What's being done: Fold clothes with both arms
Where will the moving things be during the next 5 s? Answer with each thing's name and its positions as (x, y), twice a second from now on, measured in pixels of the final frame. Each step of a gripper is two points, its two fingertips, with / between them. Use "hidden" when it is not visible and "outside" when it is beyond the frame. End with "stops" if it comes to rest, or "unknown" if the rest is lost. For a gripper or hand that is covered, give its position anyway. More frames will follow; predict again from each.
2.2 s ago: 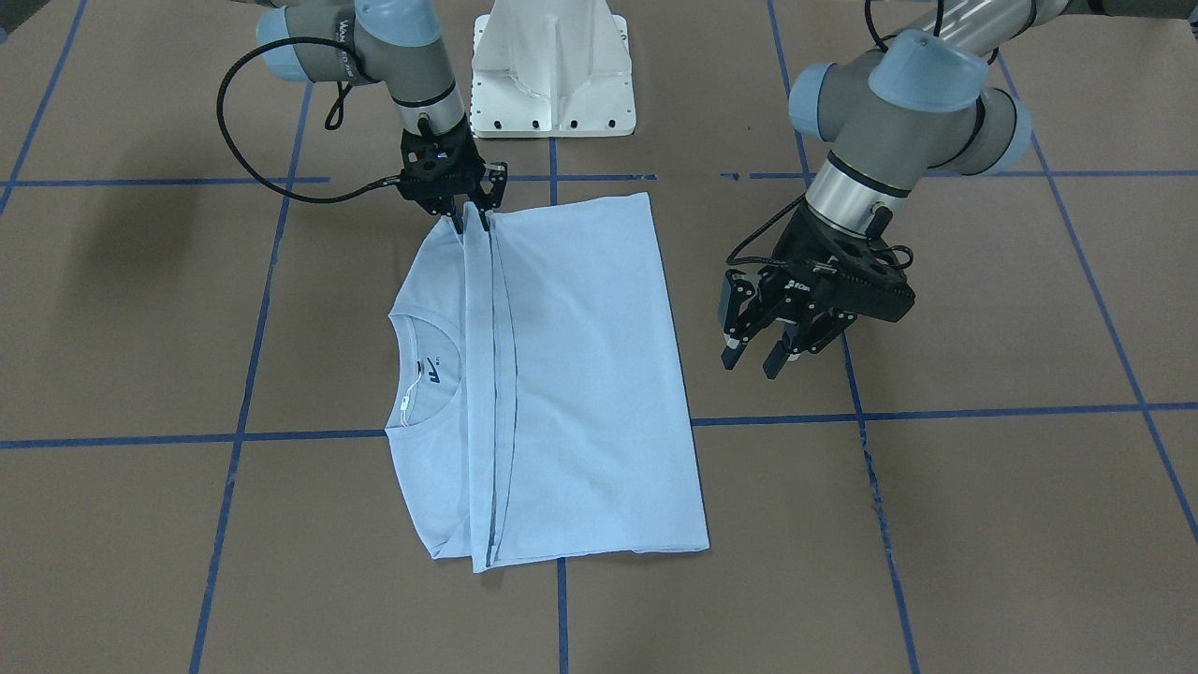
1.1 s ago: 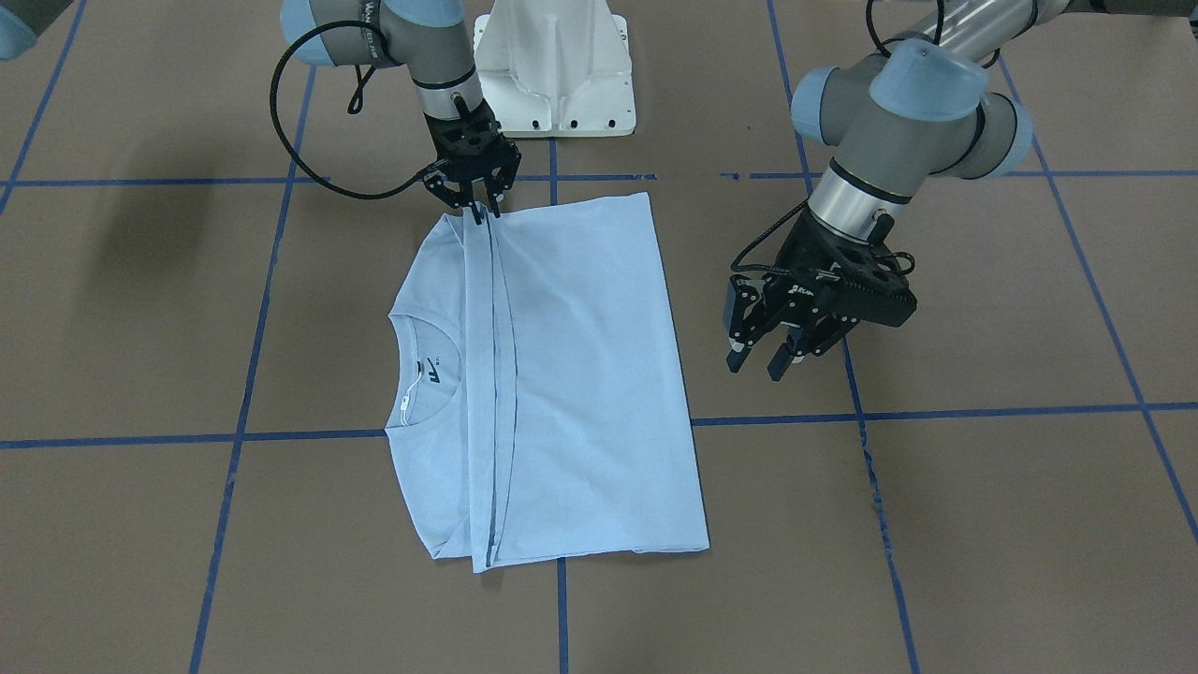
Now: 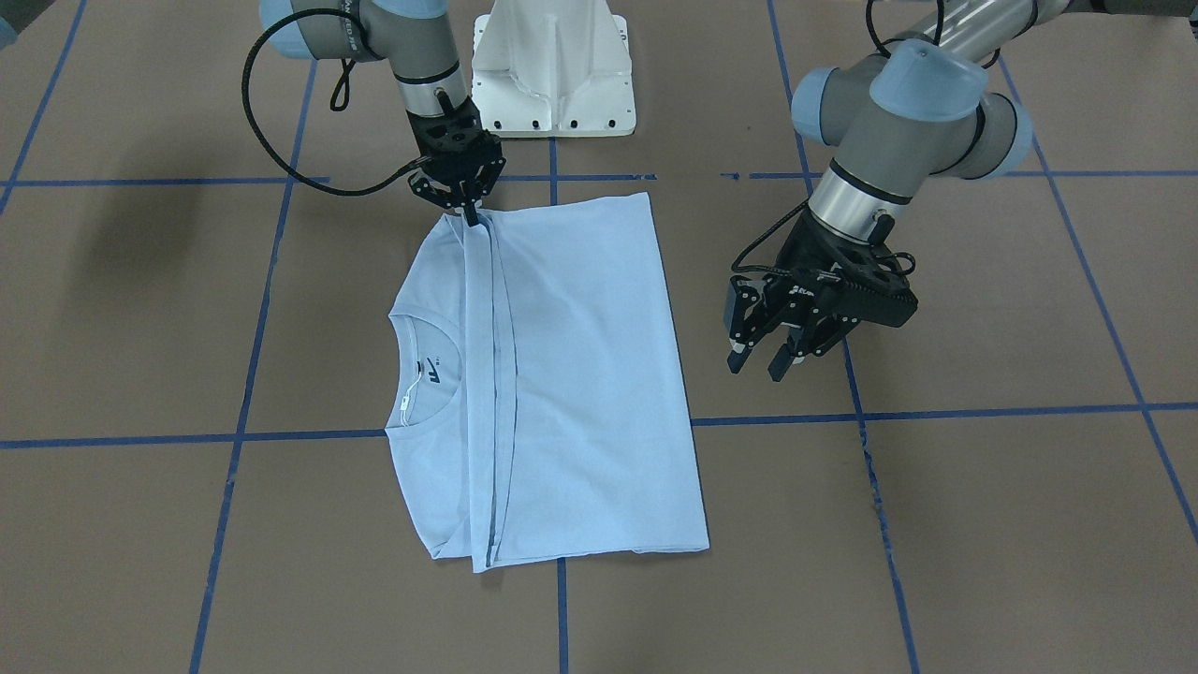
light blue T-shirt: (548, 382) (541, 377) (534, 372) stops
robot's right gripper: (475, 226)/(475, 226) (418, 223)/(418, 223) (402, 209)/(402, 209) (408, 200)/(408, 200) (426, 194)/(393, 195) (428, 199)/(394, 195) (434, 210)/(401, 198) (431, 217)/(400, 204) (430, 220)/(404, 207) (427, 217)/(420, 213) (438, 209)/(436, 208)

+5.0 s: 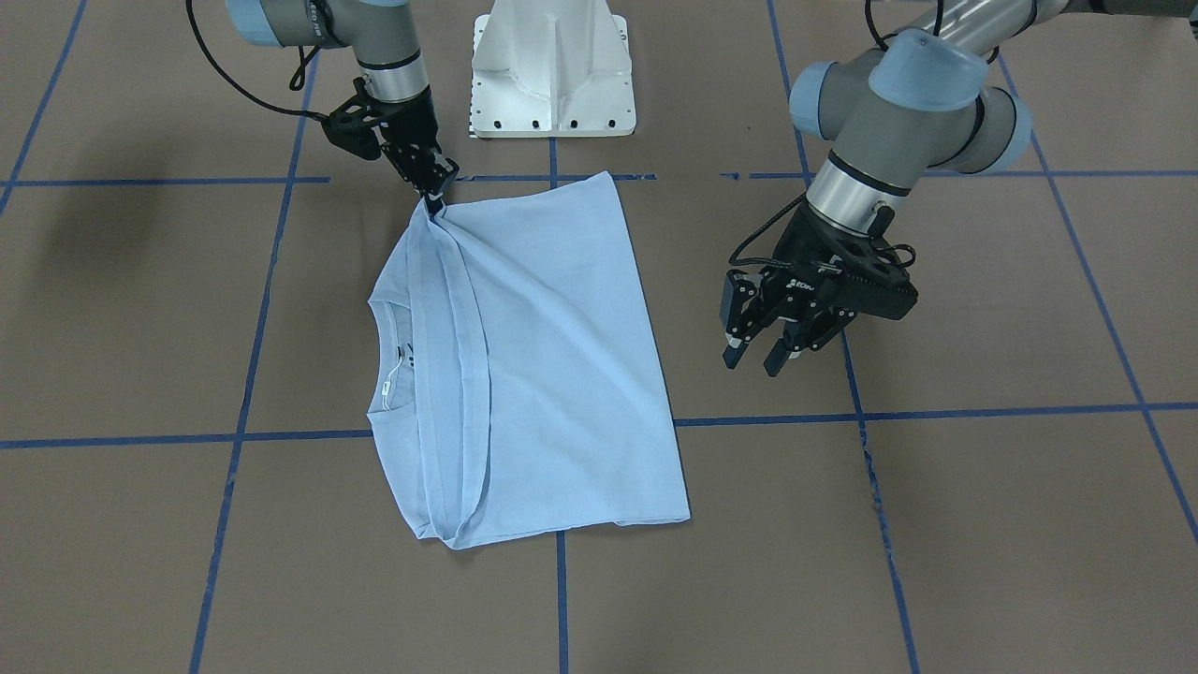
light blue T-shirt: (528, 367) (528, 355) (523, 349) (518, 343) (517, 341) (517, 341) (515, 325) (513, 303) (515, 328) (518, 362) (524, 392)
robot's left gripper: (763, 375)/(724, 368) (714, 323)/(680, 316) (668, 230)/(637, 231) (637, 184)/(604, 189) (621, 171)/(591, 175) (608, 172)/(598, 173) (596, 148)/(595, 148) (599, 128)/(598, 128) (634, 244)/(633, 244) (645, 326)/(644, 326) (686, 448)/(684, 449)
robot's right gripper: (437, 210)/(436, 210) (441, 184)/(439, 183) (437, 167)/(435, 167) (437, 165)/(435, 164) (438, 164)/(436, 164) (437, 165)/(436, 164) (434, 159)/(432, 158) (412, 150)/(410, 149) (411, 250)/(410, 249) (415, 348)/(413, 346) (413, 453)/(406, 450)

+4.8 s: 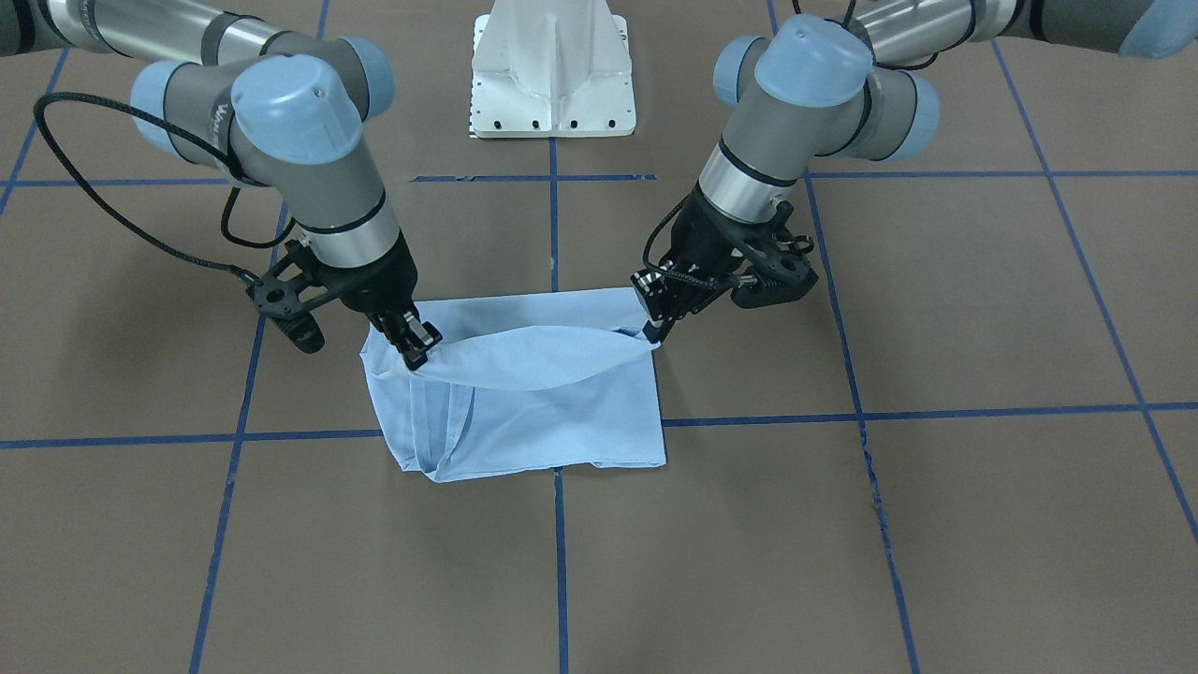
light blue T-shirt: (520, 386) (531, 404) (542, 423) stops
robot's left gripper: (658, 395)/(657, 395) (758, 490)/(726, 493) (909, 460)/(835, 452) outside/(1149, 388) outside outside outside outside outside outside outside
robot's right gripper: (420, 404)/(418, 403) (357, 522)/(310, 511) (199, 532)/(126, 517) outside outside outside outside outside outside outside outside

